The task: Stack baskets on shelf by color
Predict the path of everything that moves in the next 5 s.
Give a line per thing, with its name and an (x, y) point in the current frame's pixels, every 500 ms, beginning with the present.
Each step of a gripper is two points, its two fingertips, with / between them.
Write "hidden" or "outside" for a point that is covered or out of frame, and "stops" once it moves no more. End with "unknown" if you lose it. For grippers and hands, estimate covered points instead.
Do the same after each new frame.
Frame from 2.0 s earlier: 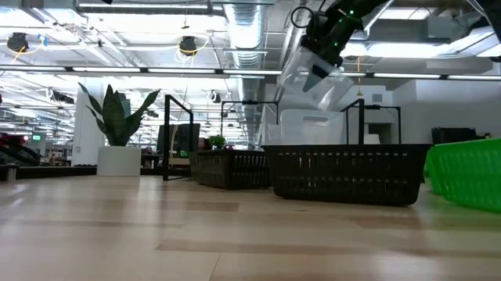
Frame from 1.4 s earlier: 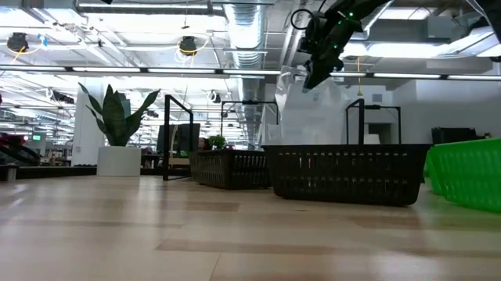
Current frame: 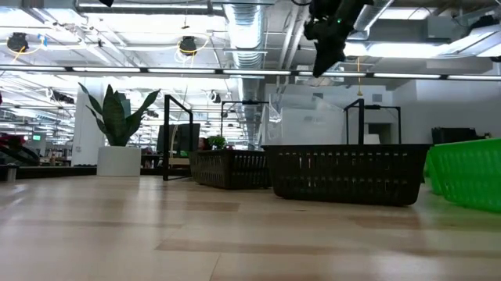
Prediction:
clear plastic basket: (307, 114) (306, 114) (306, 109) (304, 104) (305, 99) (307, 95) (310, 90) (315, 102) (297, 102) (279, 97) (293, 84)
translucent white bin: (312, 134) (312, 134) (315, 134) (317, 134) (319, 134) (323, 134) (324, 134) (335, 133) (336, 133) (330, 134) (327, 135)
wooden shelf with black frame: (264, 148) (264, 148) (264, 148) (265, 148) (265, 148) (265, 148) (265, 148) (276, 148) stops
robot's left gripper: outside outside outside outside outside outside outside outside (170, 2)/outside (169, 7)/outside (169, 8)/outside
robot's right gripper: (312, 75)/(314, 77) (328, 104)/(331, 107) (324, 108)/(326, 110) (320, 98)/(320, 98) (321, 86)/(322, 86) (325, 87)/(325, 87) (326, 79)/(326, 79) (330, 92)/(330, 92) (314, 99)/(314, 99) (291, 92)/(291, 92) (306, 74)/(306, 74)

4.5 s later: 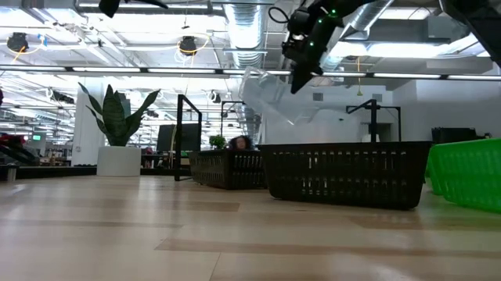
clear plastic basket: (279, 97) (293, 84) (307, 86) (303, 86) (305, 92) (308, 98) (308, 98) (313, 104) (311, 119) (311, 125) (312, 125)
robot's right gripper: (291, 92)/(291, 92) (306, 74)/(306, 74) (320, 78)/(320, 78) (317, 76)/(317, 76) (320, 85)/(320, 85) (323, 86)/(323, 86) (324, 86)/(324, 86) (330, 96)/(331, 97) (330, 97)/(333, 99) (313, 78)/(316, 82) (274, 86)/(275, 89)

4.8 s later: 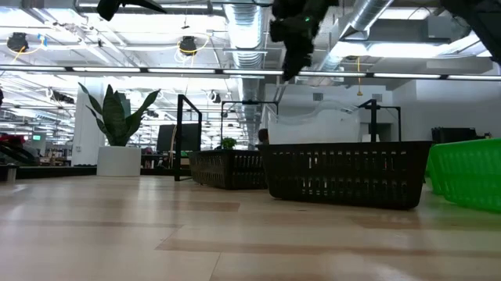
clear plastic basket: (311, 125) (314, 124) (317, 124) (322, 124) (324, 124) (324, 125) (318, 124) (317, 124) (319, 125) stops
robot's left gripper: (168, 11)/outside (167, 14)/outside (165, 18)/(175, 4) (164, 21)/(174, 8) (164, 21)/(174, 8) (165, 21)/(175, 7) (165, 21)/(175, 7) (165, 21)/(175, 7) (165, 22)/(175, 8) stops
robot's right gripper: (284, 77)/(285, 81) (269, 117)/(270, 119) (270, 134)/(271, 134) (272, 127)/(275, 127) (317, 102)/(319, 102) (336, 113)/(337, 113) (286, 109)/(288, 110) (267, 104)/(269, 105) (270, 135)/(272, 135) (274, 134)/(275, 134) (276, 120)/(276, 121)

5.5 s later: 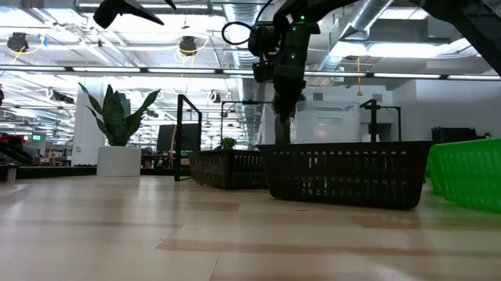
small black basket: (232, 169) (232, 169) (232, 169) (232, 169) (230, 168) (233, 165) (237, 134) (246, 107) (261, 137) (263, 144) (263, 148)
robot's left gripper: (165, 24)/(176, 10) (165, 23)/(176, 10) (167, 22)/(177, 8) (170, 16)/outside outside outside outside stops
robot's right gripper: (282, 122)/(282, 122) (283, 108)/(283, 109) (268, 82)/(264, 88) (257, 111)/(249, 121) (245, 154)/(240, 156) (247, 170)/(242, 170) (238, 130)/(238, 130) (247, 107)/(247, 107) (260, 136)/(260, 136) (265, 137)/(265, 137) (272, 105)/(274, 109)

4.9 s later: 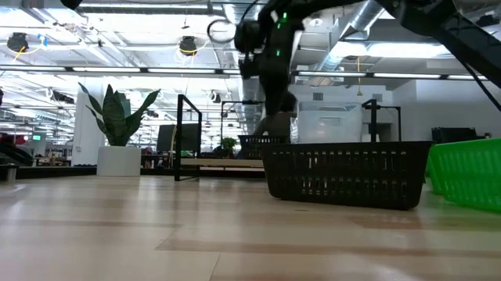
large black basket: (344, 175) (344, 175) (344, 175) (344, 175) (344, 175) (342, 175) (334, 175) (324, 174) (313, 174) (302, 174) (302, 174)
robot's left gripper: outside outside (129, 1)/outside (129, 2)/outside (129, 2)/outside (128, 4)/outside (127, 4)/outside (127, 5)/outside (125, 8)/outside stops
robot's right gripper: (268, 118)/(269, 120) (315, 80)/(317, 87) (331, 137)/(335, 142) (351, 150)/(353, 153) (355, 146)/(356, 150) (340, 154)/(342, 156) (273, 134)/(280, 140) (335, 130)/(333, 131) (357, 160)/(344, 157) (304, 139)/(303, 139) (279, 132)/(289, 136)

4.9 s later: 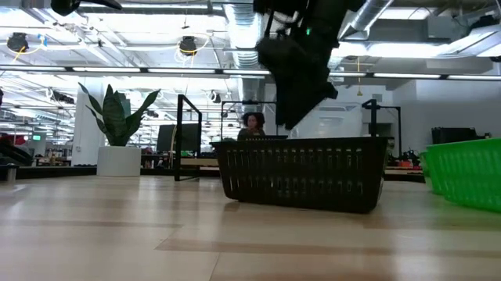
small black basket: hidden hidden hidden hidden hidden hidden hidden (274, 108) (264, 70) (260, 78) (265, 123)
robot's right gripper: (276, 125)/(286, 129) (286, 165)/(295, 165) (278, 137)/(289, 140) (265, 141)/(281, 146) (264, 143)/(282, 148) (263, 143)/(281, 149) (275, 166)/(293, 168) (284, 144)/(285, 144) outside (259, 85)/(259, 85) (261, 115)/(261, 115)

